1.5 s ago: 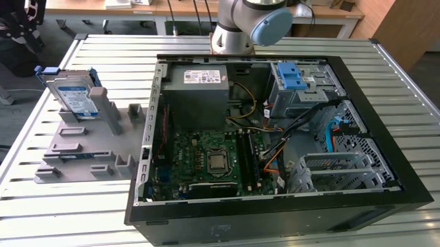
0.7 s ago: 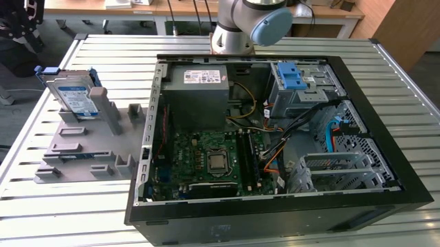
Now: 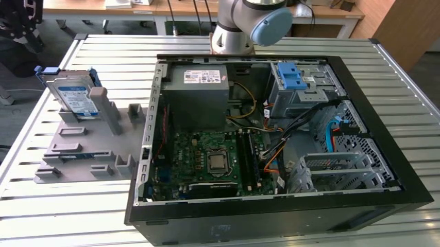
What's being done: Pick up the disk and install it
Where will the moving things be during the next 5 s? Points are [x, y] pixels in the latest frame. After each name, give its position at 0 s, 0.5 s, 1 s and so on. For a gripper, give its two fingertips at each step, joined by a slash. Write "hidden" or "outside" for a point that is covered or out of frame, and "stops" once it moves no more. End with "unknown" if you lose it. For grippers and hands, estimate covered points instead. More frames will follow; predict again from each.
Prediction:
gripper: [39, 55]/[39, 55] [39, 55]/[39, 55] [39, 55]/[39, 55] [39, 55]/[38, 55] [39, 55]/[38, 55] [39, 55]/[38, 55] [41, 53]/[36, 57] [43, 50]/[33, 60] [46, 49]/[32, 65] [48, 51]/[34, 69] [49, 55]/[36, 73]

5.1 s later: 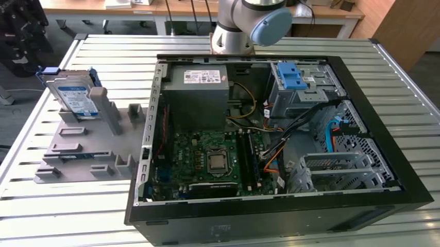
gripper: [49, 56]/[36, 73] [52, 58]/[39, 75] [54, 61]/[42, 79] [55, 62]/[43, 80] [55, 64]/[43, 81] [57, 66]/[45, 83] [58, 68]/[46, 86] [60, 72]/[48, 89] [60, 73]/[49, 90] stops

